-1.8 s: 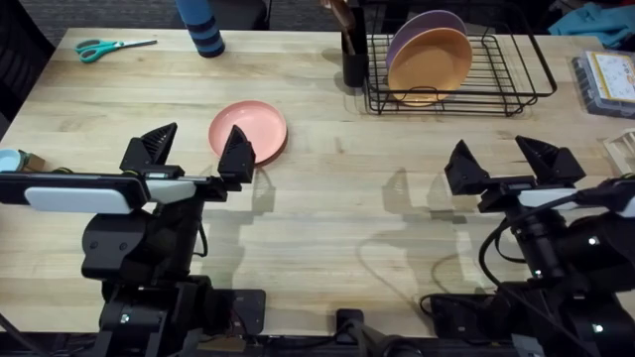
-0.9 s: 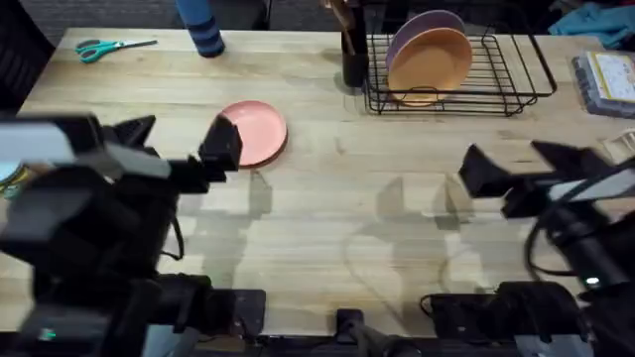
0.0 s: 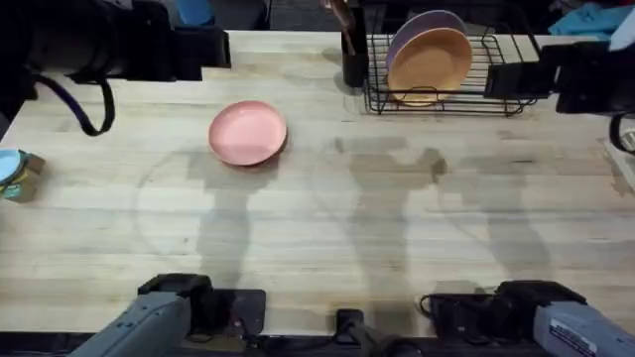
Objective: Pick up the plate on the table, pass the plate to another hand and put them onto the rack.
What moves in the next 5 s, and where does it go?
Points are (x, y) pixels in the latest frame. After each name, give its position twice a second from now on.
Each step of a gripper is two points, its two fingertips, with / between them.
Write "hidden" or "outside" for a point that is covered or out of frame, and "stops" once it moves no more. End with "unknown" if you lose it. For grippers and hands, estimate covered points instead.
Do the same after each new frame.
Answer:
pink plate: (247, 132) (247, 132) (247, 132) (247, 132) (247, 132) (247, 132) (247, 132) (255, 122) (263, 112) (276, 102) (314, 88)
left gripper: (164, 42)/(227, 42) (166, 44)/(229, 44) (165, 81)/(224, 78) (169, 116)/(222, 112) (187, 138)/(232, 134) (196, 140)/(234, 137) (206, 142)/(235, 139) (216, 126)/(236, 124) (225, 109)/(237, 109) (239, 93)/(245, 94) (273, 79)/(279, 80)
right gripper: (488, 75)/(542, 58) (488, 75)/(542, 58) (480, 74)/(530, 56) (473, 73)/(520, 54) (474, 69)/(522, 51) (474, 69)/(522, 51) (474, 69)/(522, 51) (474, 69)/(522, 51) (474, 69)/(522, 51) (473, 70)/(521, 51) (468, 71)/(518, 53)

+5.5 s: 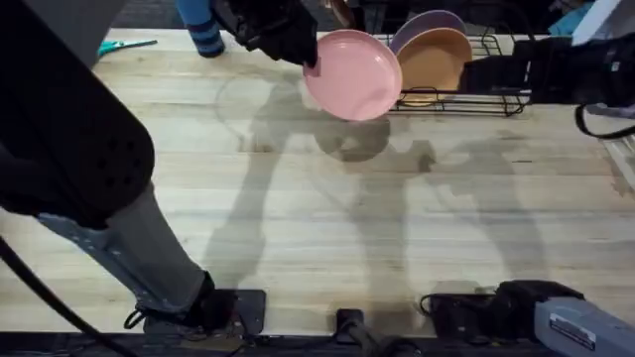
pink plate: (352, 75) (356, 77) (359, 78) (359, 79) (358, 79) (357, 79) (357, 92) (409, 54) (500, 0) hidden hidden
left gripper: (308, 65)/(314, 66) (312, 66)/(317, 67) (316, 67)/(321, 68) (316, 68)/(321, 69) (315, 68)/(321, 69) (315, 68)/(320, 69) (297, 77)/(344, 62) (286, 54)/(337, 36) (279, 35)/(332, 15) stops
right gripper: (463, 72)/(515, 55) (429, 76)/(473, 66) (394, 79)/(431, 77) (389, 81)/(416, 82) (391, 84)/(407, 85) (394, 86)/(399, 88) (396, 86)/(401, 88) (452, 53)/(457, 56) outside outside outside

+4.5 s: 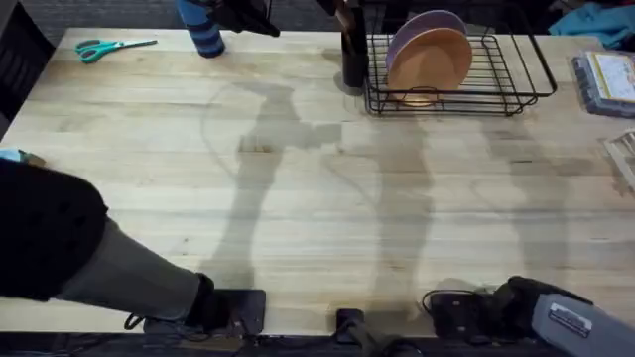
pink plate: hidden hidden hidden hidden (422, 11) (419, 25) (421, 30) stops
left gripper: (279, 35)/(332, 15) (277, 33)/(331, 14) (276, 32)/(330, 13) (275, 33)/(330, 14) (273, 34)/(328, 16) (272, 35)/(326, 17) (272, 35)/(326, 17) (272, 35)/(326, 17) (272, 35)/(326, 17) (272, 33)/(326, 16) (262, 28)/(319, 14)

